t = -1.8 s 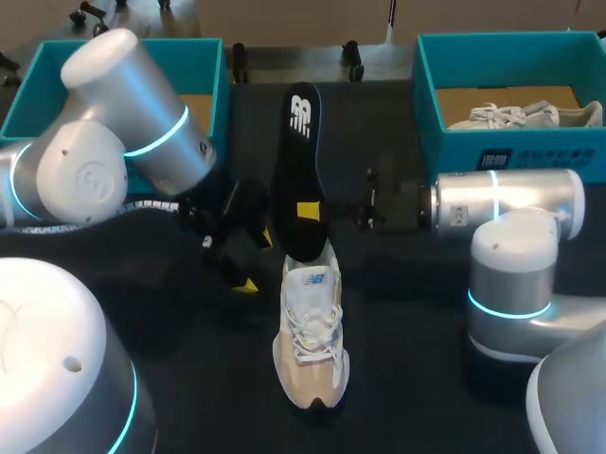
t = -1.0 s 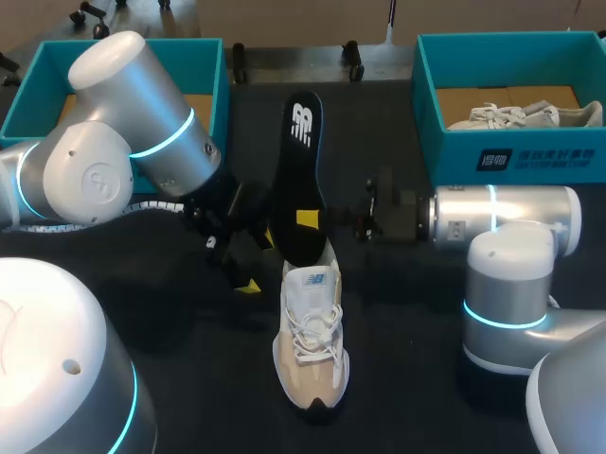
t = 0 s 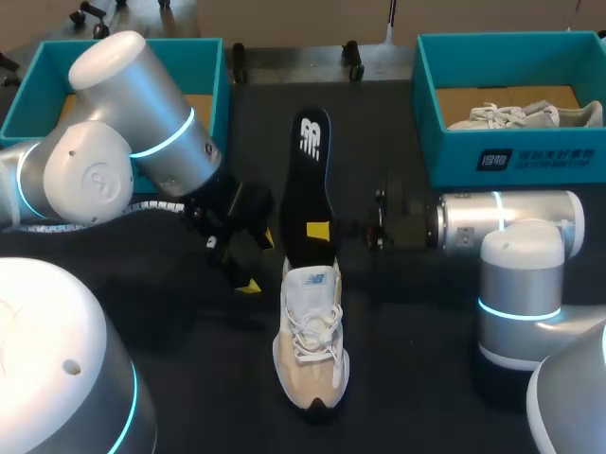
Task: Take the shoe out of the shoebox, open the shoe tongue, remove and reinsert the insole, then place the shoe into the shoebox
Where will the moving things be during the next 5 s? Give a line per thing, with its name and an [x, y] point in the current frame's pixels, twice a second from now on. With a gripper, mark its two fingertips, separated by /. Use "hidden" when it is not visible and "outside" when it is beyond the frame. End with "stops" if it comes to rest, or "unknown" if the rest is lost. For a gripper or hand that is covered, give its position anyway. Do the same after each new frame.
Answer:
black insole with white logo: [309, 199] [307, 208] [305, 219] [303, 230] [303, 238] [309, 238] [310, 235] [309, 237] [309, 248] [309, 262] [310, 260]
robot's right gripper: [307, 230]/[307, 229] [306, 240]/[306, 239] [305, 253]/[305, 253] [301, 262]/[301, 261] [300, 272]/[300, 271] [300, 271]/[301, 268] [297, 259]/[299, 255] [297, 242]/[298, 239] [296, 256]/[296, 255] [295, 269]/[296, 269] [291, 261]/[293, 257]

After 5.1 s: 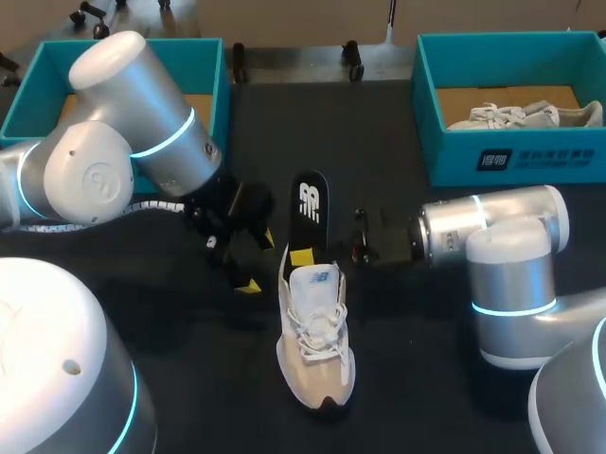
black insole with white logo: [311, 260] [311, 260] [311, 273] [310, 281] [311, 282] [312, 284] [312, 302] [310, 302] [312, 306] [312, 312] [312, 313]
robot's right gripper: [291, 259]/[293, 255] [293, 247]/[293, 246] [293, 267]/[294, 266] [289, 268]/[290, 266] [289, 251]/[291, 247] [292, 252]/[293, 252] [291, 273]/[291, 273] [284, 265]/[287, 262] [293, 254]/[293, 253] [289, 273]/[290, 273] [284, 267]/[287, 264]

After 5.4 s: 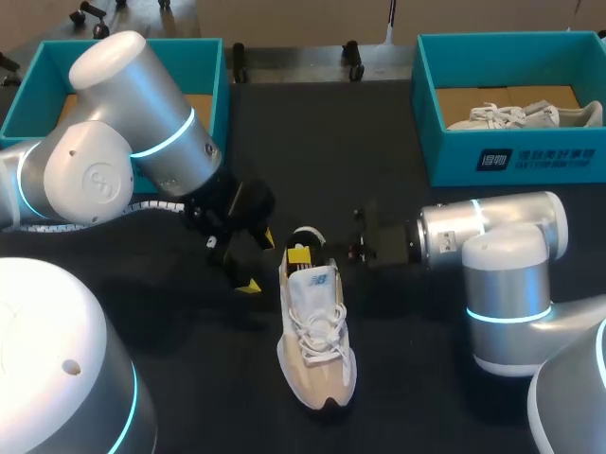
robot's left gripper: [268, 250]/[256, 289] [268, 250]/[256, 289] [268, 250]/[256, 289] [268, 250]/[256, 289] [267, 247]/[254, 286] [236, 230]/[220, 268] [209, 211]/[191, 250] [190, 200]/[168, 238] [176, 189]/[152, 226] [169, 179]/[145, 215] [151, 160]/[116, 195]
robot's right gripper: [289, 257]/[291, 255] [292, 268]/[292, 268] [284, 267]/[288, 264] [285, 252]/[290, 248] [293, 246]/[297, 242] [309, 232]/[314, 228] [333, 213]/[340, 215] [349, 198]/[358, 204] [347, 192]/[347, 192] [335, 193]/[335, 193] [319, 200]/[319, 200]

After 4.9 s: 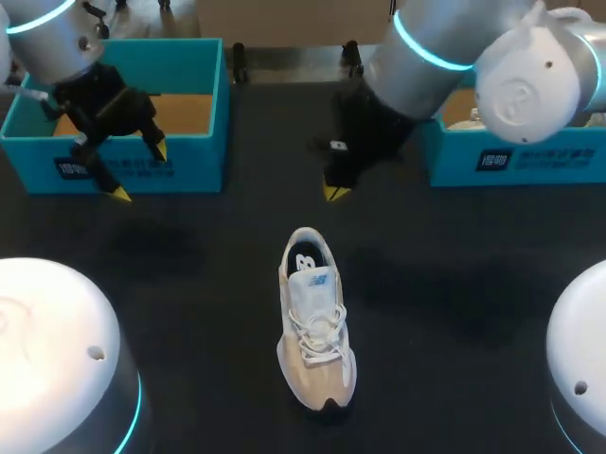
robot's left gripper: [159, 162]/[127, 198] [130, 148]/[90, 180] [129, 147]/[89, 179] [120, 141]/[80, 172] [116, 137]/[76, 167] stops
robot's right gripper: [327, 196]/[327, 196] [300, 211]/[300, 211] [300, 222]/[300, 222] [287, 242]/[287, 242] [296, 250]/[296, 250] [290, 260]/[290, 260] [301, 262]/[301, 262] [310, 257]/[310, 257] [314, 267]/[314, 267] [318, 267]/[318, 267] [320, 278]/[320, 278]

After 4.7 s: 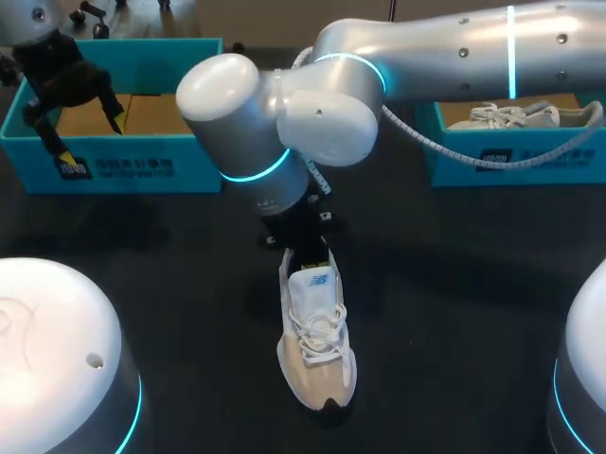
robot's right gripper: [322, 270]/[322, 270] [321, 277]/[321, 277] [308, 267]/[308, 267] [307, 278]/[307, 278] [301, 281]/[301, 281] [305, 282]/[305, 282] [309, 277]/[311, 277] [296, 286]/[322, 283] [280, 291]/[332, 289] [282, 284]/[334, 279] [281, 285]/[333, 280]

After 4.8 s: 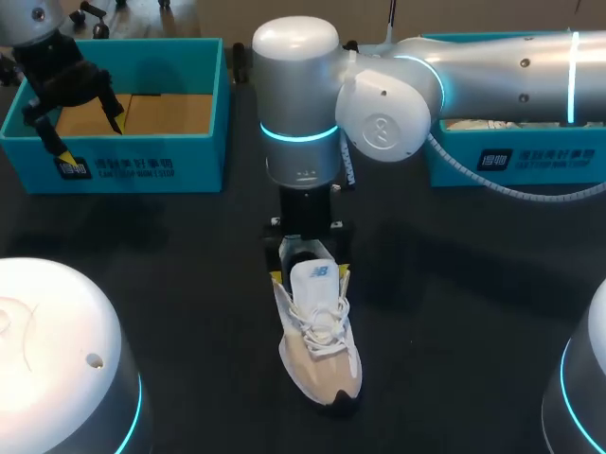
robot's right gripper: [283, 282]/[334, 277] [277, 287]/[330, 281] [282, 286]/[335, 279] [285, 295]/[340, 289] [282, 308]/[339, 302] [305, 313]/[321, 309] [301, 294]/[314, 291] [298, 291]/[311, 287] [304, 288]/[318, 283] [286, 261]/[312, 239] [291, 266]/[305, 223]

